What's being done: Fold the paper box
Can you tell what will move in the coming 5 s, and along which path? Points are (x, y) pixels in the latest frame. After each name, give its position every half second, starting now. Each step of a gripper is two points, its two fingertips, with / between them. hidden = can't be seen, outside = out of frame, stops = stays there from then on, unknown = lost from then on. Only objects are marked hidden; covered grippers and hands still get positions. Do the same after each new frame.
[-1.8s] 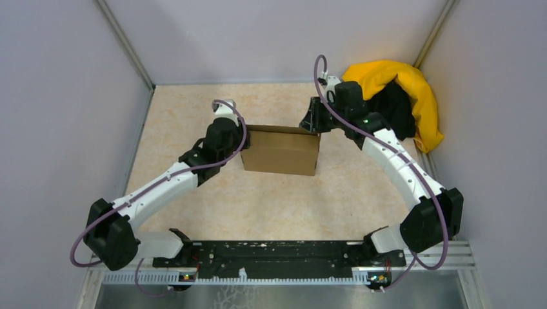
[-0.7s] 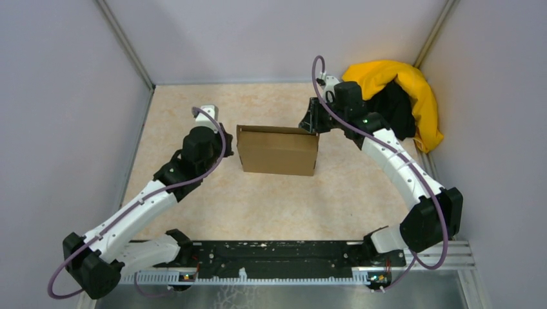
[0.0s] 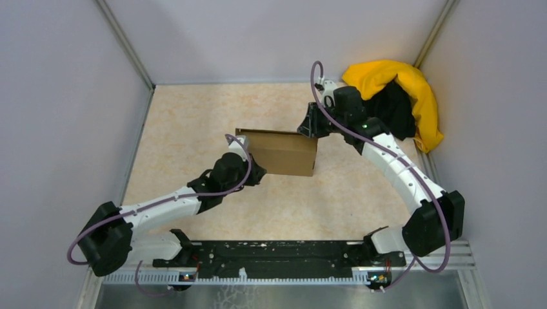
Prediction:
brown cardboard box: (277, 152) (279, 153) (278, 150) (298, 149) (298, 149) (298, 149) stops
robot's left gripper: (265, 170)/(265, 170) (265, 159)/(265, 159) (258, 151)/(260, 151) (253, 142)/(255, 141) (257, 142)/(259, 142) (259, 130)/(261, 129) (264, 129)/(266, 128) (265, 128)/(267, 128) (258, 124)/(263, 123) (268, 117)/(274, 117) (279, 107)/(284, 107)
robot's right gripper: (299, 130)/(303, 129) (300, 142)/(304, 141) (300, 144)/(305, 143) (313, 152)/(316, 151) (301, 134)/(304, 133) (284, 115)/(287, 114) (271, 123)/(274, 122) (271, 123)/(275, 121) (290, 117)/(295, 115) (310, 158)/(313, 156) (312, 166)/(315, 165)

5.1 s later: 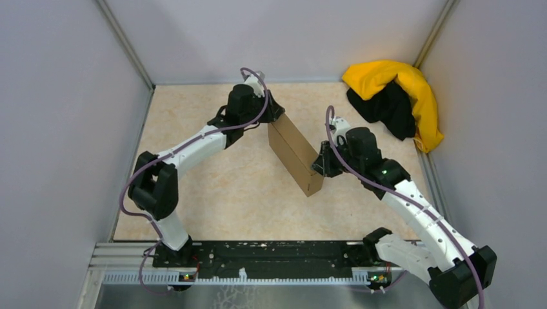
brown cardboard box: (297, 153) (294, 158) (292, 163) (296, 165) (297, 165) (294, 163) (283, 158) (276, 155) stops
robot's left gripper: (279, 110)/(284, 109) (277, 109)/(282, 109) (255, 123)/(261, 122) (235, 162)/(248, 160) (230, 134)/(249, 129) (235, 140)/(254, 136) (229, 155)/(248, 152) (217, 150)/(238, 146) (203, 141)/(225, 137) (192, 149)/(215, 145) (192, 151)/(214, 149)
robot's right gripper: (312, 166)/(314, 165) (307, 166)/(309, 165) (287, 177)/(289, 176) (303, 200)/(308, 198) (326, 169)/(350, 175) (340, 176)/(353, 182) (322, 151)/(333, 154) (314, 146)/(329, 148) (316, 134)/(340, 133) (356, 130)/(381, 136) (366, 154)/(389, 161)

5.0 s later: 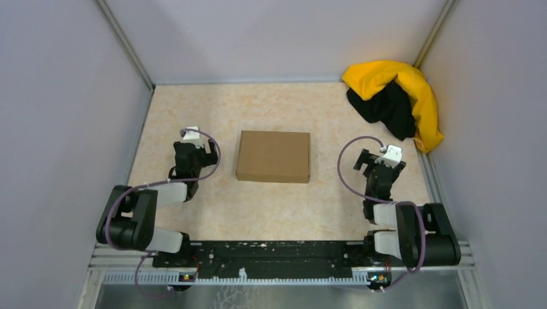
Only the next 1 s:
robot's right gripper: (366, 154)/(389, 162) (358, 154)/(383, 158) (356, 149)/(381, 152)

